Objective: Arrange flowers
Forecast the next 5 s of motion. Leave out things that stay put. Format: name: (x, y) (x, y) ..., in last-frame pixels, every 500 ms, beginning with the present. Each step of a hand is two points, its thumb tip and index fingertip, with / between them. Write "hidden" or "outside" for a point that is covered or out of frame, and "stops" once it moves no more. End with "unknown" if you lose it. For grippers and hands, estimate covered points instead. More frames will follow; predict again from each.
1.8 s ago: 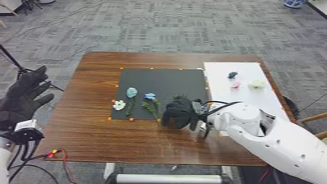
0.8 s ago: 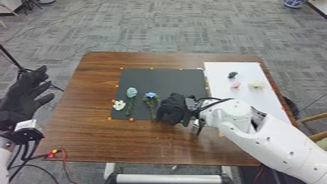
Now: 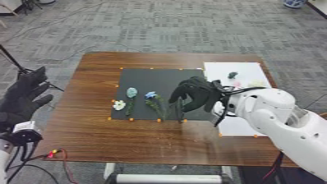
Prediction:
pink flower head: (236, 85) (236, 85) (235, 85) (234, 86) (232, 87) (230, 88) (229, 88) (228, 86) hidden hidden hidden
right hand: (181, 110)/(170, 102) (192, 103)/(185, 91) (202, 97)/(200, 83) (212, 95)/(211, 82) (222, 93)/(222, 81) (229, 91)/(230, 80) (227, 91)/(229, 82) (225, 89)/(227, 80) (223, 88)/(225, 81) (217, 87)/(217, 81) (194, 91)/(193, 84)

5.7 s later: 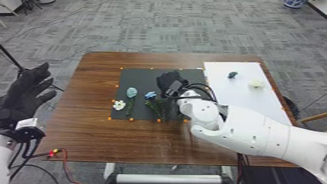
pink flower head: hidden hidden (163, 93) (163, 94) (163, 97) (163, 98) (161, 97) (164, 94) (161, 99) stops
right hand: (162, 96)/(159, 88) (162, 95)/(160, 87) (162, 95)/(161, 87) (162, 97)/(161, 88) (161, 101)/(160, 92) (163, 99)/(160, 91) (163, 98)/(159, 87) (163, 93)/(160, 78) (166, 95)/(161, 80) (165, 88)/(160, 72) (219, 72)/(233, 46)

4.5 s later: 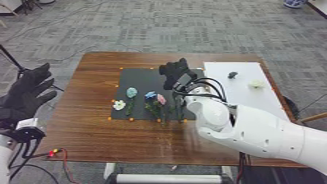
cream carnation head: (256, 84) hidden hidden hidden hidden (188, 81) (180, 88) hidden (180, 91) (182, 91) (183, 91)
right hand: (165, 88)/(160, 72) (219, 72)/(233, 46) (230, 78)/(239, 59) (240, 84)/(244, 72) (223, 85)/(223, 77) (185, 84)/(183, 75) (178, 90)/(175, 82) (176, 91)/(172, 82) (176, 91)/(173, 81) (177, 91)/(174, 84) (179, 95)/(175, 95)

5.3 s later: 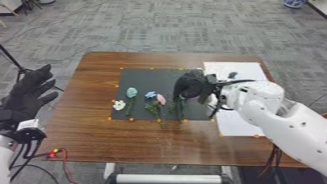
right hand: (181, 98)/(175, 101) (182, 116)/(172, 120) (181, 129)/(168, 133) (178, 131)/(164, 135) (176, 127)/(163, 132) (174, 122)/(162, 127) (170, 119)/(158, 123) (170, 119)/(160, 123) (169, 120)/(157, 124) (172, 122)/(164, 126) (174, 115)/(168, 118)

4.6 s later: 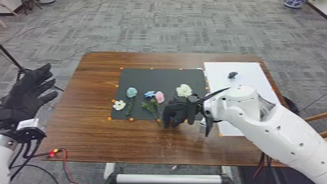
dark teal flower head: (232, 75) (232, 75) (232, 75) (232, 75) (232, 76) (232, 78) (222, 80) (207, 94) (197, 105) (195, 106) (194, 107)
right hand: (173, 123)/(166, 127) (175, 113)/(168, 116) (225, 59)/(228, 43) (224, 74)/(229, 59) (226, 81)/(230, 68) (229, 83)/(231, 74) (218, 83)/(220, 74) (206, 97)/(204, 87) (198, 108)/(194, 100) (196, 110)/(193, 102) (200, 109)/(197, 101)

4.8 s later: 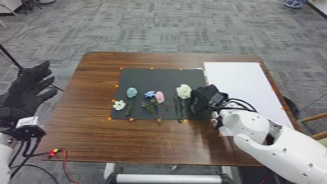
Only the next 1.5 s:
left hand: (56, 90)/(54, 77) (64, 89)/(62, 75) (71, 87)/(70, 72) (79, 85)/(78, 70)
right hand: (196, 111)/(192, 104) (206, 107)/(205, 98) (217, 103)/(219, 92) (227, 99)/(232, 86)

